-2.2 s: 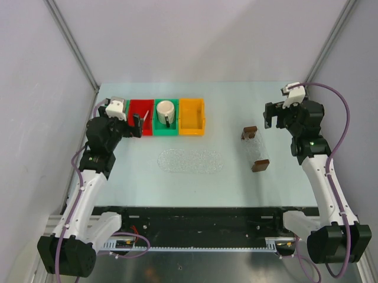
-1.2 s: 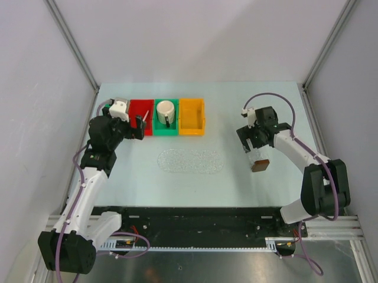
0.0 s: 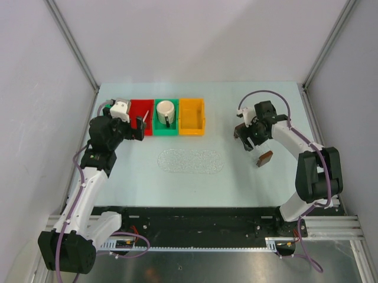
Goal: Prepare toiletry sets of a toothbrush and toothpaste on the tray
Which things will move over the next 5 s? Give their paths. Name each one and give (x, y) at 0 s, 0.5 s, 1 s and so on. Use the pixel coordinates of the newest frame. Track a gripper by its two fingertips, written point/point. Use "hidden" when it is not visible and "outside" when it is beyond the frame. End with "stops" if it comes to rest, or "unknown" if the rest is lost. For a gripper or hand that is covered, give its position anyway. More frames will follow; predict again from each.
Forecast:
clear holder with brown wooden ends: (253, 144) (228, 144) (205, 150) (198, 153) (198, 154) (198, 157) stops
robot's right gripper: (246, 148)/(258, 139) (223, 148)/(229, 134) (203, 162)/(200, 145) (198, 159)/(195, 144) (199, 162)/(198, 147) (199, 165)/(199, 151) (198, 166)/(197, 151) (198, 165)/(198, 151) (198, 165)/(198, 150) (200, 166)/(200, 149) (201, 167)/(201, 150)

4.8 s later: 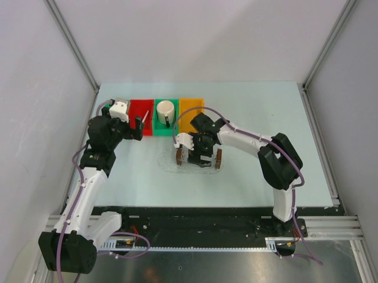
robot's left gripper: (122, 117)/(143, 123) (122, 117)/(143, 123) (122, 117)/(143, 123) (124, 118)/(144, 124) (140, 110)/(158, 114) (154, 108)/(171, 110) (160, 116)/(174, 117) (162, 120)/(174, 120) (163, 121)/(172, 120) (166, 123)/(170, 123) (166, 123)/(168, 123)
robot's right gripper: (201, 167)/(201, 149) (201, 167)/(201, 150) (202, 168)/(201, 151) (199, 165)/(199, 146) (195, 140)/(202, 123) (204, 132)/(214, 117) (208, 135)/(218, 121) (210, 136)/(220, 123) (210, 137)/(220, 123) (210, 137)/(220, 124) (209, 140)/(219, 127)

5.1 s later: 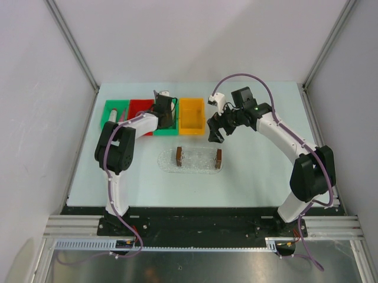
cream mug with black handle: (166, 111) (167, 108) (172, 97) (179, 92) (186, 96) (186, 93) (188, 94) (192, 103) (194, 115) (189, 128) hidden
robot's left gripper: (166, 123)/(168, 123) (164, 118)/(167, 118) (170, 108)/(172, 108) (177, 106)/(178, 107) (185, 111)/(186, 111) (186, 109)/(187, 109) (187, 110)/(191, 112) (186, 114)/(193, 118) (172, 113)/(180, 117) (159, 94)/(171, 100) (161, 107)/(174, 114)
robot's right gripper: (209, 140)/(219, 127) (209, 140)/(219, 127) (208, 127)/(217, 117) (198, 110)/(201, 103) (191, 107)/(192, 101) (187, 105)/(187, 104) (187, 104)/(187, 103) (190, 104)/(191, 104) (195, 113)/(195, 112) (186, 136)/(186, 134) (179, 144)/(179, 143)

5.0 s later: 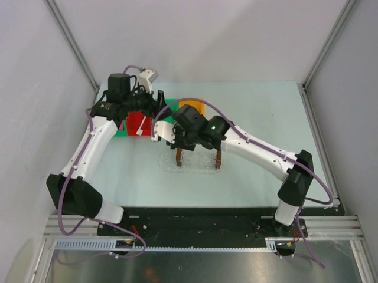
cream mug with black handle: hidden hidden hidden hidden hidden (167, 117) (156, 130) (152, 144) (156, 149) (158, 152) (160, 153)
robot's left gripper: (160, 106)/(173, 112) (165, 114)/(177, 123) (169, 117)/(178, 125) (177, 123)/(177, 123) (176, 117)/(176, 117) (169, 111)/(169, 111) (156, 120)/(156, 120) (157, 136)/(157, 136) (163, 142)/(163, 142) (166, 146)/(166, 146) (169, 146)/(169, 146)
robot's right gripper: (180, 144)/(180, 142) (179, 143)/(179, 141) (178, 141)/(178, 140) (175, 138)/(175, 137) (170, 140)/(174, 127) (173, 139)/(181, 118) (202, 118)/(215, 101) (209, 125)/(221, 110) (212, 124)/(224, 110) (211, 127)/(223, 114) (211, 128)/(222, 115)

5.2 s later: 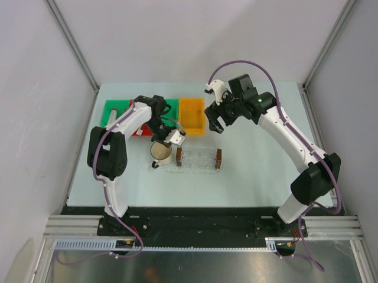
robot's left gripper: (170, 147)/(170, 147) (172, 149)/(172, 149) (174, 146)/(172, 148) (176, 138)/(171, 146) (167, 131)/(168, 142) (152, 148)/(160, 156) (152, 154)/(161, 162) (154, 158)/(162, 165) (154, 159)/(161, 166) (153, 163)/(159, 171) (155, 162)/(161, 171)
robot's right gripper: (211, 128)/(222, 115) (211, 128)/(222, 115) (211, 129)/(222, 116) (211, 130)/(222, 116) (211, 131)/(222, 118) (209, 133)/(219, 118) (210, 135)/(220, 120) stops

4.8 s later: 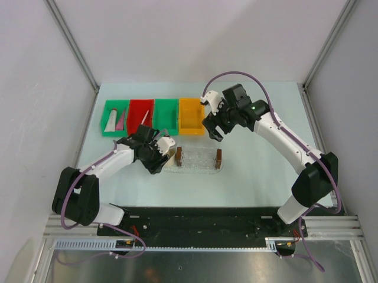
robot's left gripper: (154, 163)/(160, 171) (155, 160)/(162, 169) (154, 163)/(160, 170) (155, 163)/(160, 170) (157, 165)/(160, 169) (156, 167)/(159, 170) (155, 166)/(157, 170) (153, 165)/(158, 170) (148, 155)/(159, 167) (127, 129)/(144, 137) (114, 118)/(131, 121)
robot's right gripper: (211, 137)/(221, 122) (211, 137)/(221, 123) (215, 148)/(223, 133) (214, 151)/(221, 136) (214, 152)/(221, 136) (214, 153)/(221, 137) (214, 153)/(221, 138) (214, 154)/(220, 138) (213, 154)/(220, 138) (216, 141)/(226, 126) (216, 135)/(228, 122)

